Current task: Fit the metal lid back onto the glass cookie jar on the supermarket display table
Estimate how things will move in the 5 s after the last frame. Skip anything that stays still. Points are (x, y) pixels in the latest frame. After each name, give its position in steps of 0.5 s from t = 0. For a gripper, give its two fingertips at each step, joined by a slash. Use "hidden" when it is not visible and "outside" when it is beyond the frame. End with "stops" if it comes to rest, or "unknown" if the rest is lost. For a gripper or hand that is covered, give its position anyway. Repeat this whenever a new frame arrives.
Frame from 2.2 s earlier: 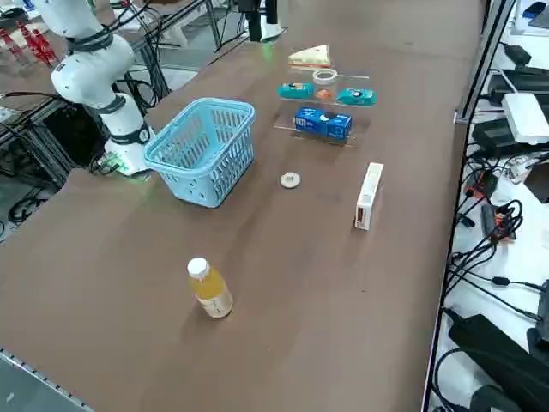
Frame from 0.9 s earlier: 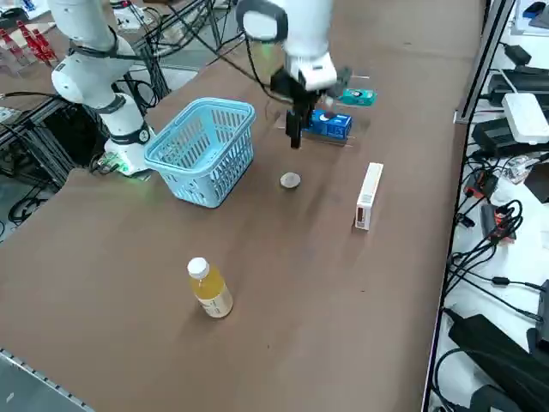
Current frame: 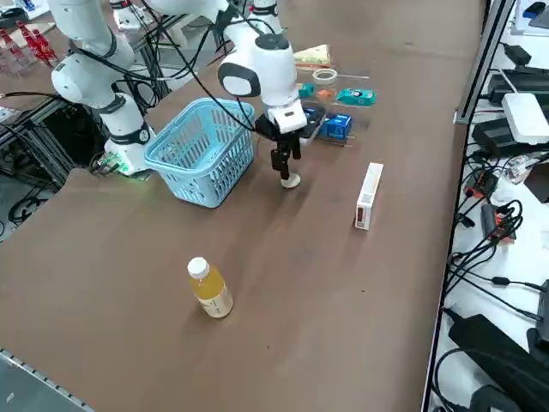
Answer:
small round metal lid: (290, 180) (290, 180) (290, 180) (290, 180) (293, 178) (303, 159) (319, 114) (322, 94) (325, 74) stops
gripper: (285, 179)/(298, 159) (282, 180)/(294, 161) (284, 186)/(294, 168) (285, 185)/(292, 174) (288, 182)/(292, 177) (299, 165)/(302, 159) (320, 108)/(325, 103) (325, 73)/(331, 69) (325, 64)/(330, 61) (325, 72)/(331, 68) (325, 72)/(330, 69)

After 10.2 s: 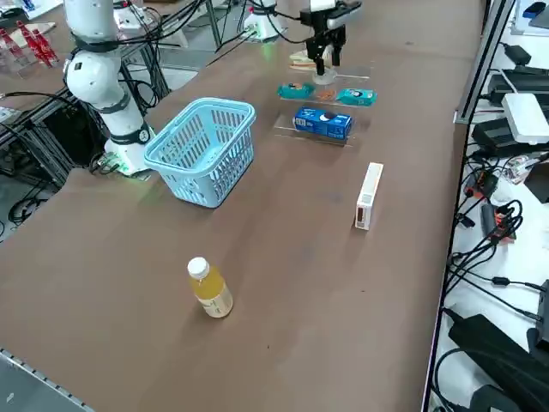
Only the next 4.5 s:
gripper: (321, 75)/(336, 66) (326, 57)/(344, 46) (306, 48)/(327, 38) (274, 45)/(294, 34) (250, 38)/(268, 26) (245, 35)/(259, 21) (239, 32)/(253, 18) (246, 26)/(260, 12) (255, 32)/(271, 15) (255, 35)/(271, 17)

